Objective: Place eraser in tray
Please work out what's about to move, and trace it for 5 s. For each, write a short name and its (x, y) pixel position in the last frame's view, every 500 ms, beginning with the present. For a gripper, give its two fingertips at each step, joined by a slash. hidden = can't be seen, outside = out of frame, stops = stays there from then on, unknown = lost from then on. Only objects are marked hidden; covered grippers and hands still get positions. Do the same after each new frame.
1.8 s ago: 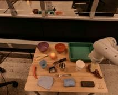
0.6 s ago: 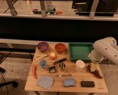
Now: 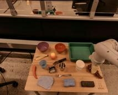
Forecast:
robot's right gripper: (93, 71)/(90, 57) (93, 74)/(89, 59) (94, 78)/(91, 62) (94, 78)/(91, 62) (93, 86)/(89, 69) (91, 88)/(87, 71) (91, 91)/(87, 74) (90, 92)/(86, 75) (89, 91)/(85, 76) (90, 91)/(87, 76) (91, 90)/(88, 76)

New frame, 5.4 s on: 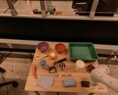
black rectangular eraser: (88, 84) (88, 84) (87, 84) (89, 82) (92, 77) (92, 69) (91, 64) (91, 64) (90, 62) (87, 57) (86, 52)
robot's right gripper: (91, 90)/(88, 76) (90, 89)/(88, 78) (90, 85)/(89, 82) (91, 82)/(91, 81) (94, 77)/(94, 76) (94, 70)/(94, 69) (93, 64)/(93, 63) (93, 64)/(93, 63) (91, 62)/(91, 61) (88, 57)/(88, 57) (87, 51)/(87, 50)

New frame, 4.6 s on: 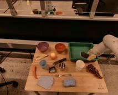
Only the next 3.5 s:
black rectangular eraser: (86, 56) (86, 51) (84, 52) (83, 51) (84, 50) (85, 50) stops
robot's right gripper: (87, 55)/(87, 55) (87, 50)/(87, 50) (85, 52)/(85, 51) (84, 51)/(83, 50) (85, 50)/(85, 50) (86, 50)/(86, 49) (85, 53)/(86, 47) (86, 54)/(86, 46)

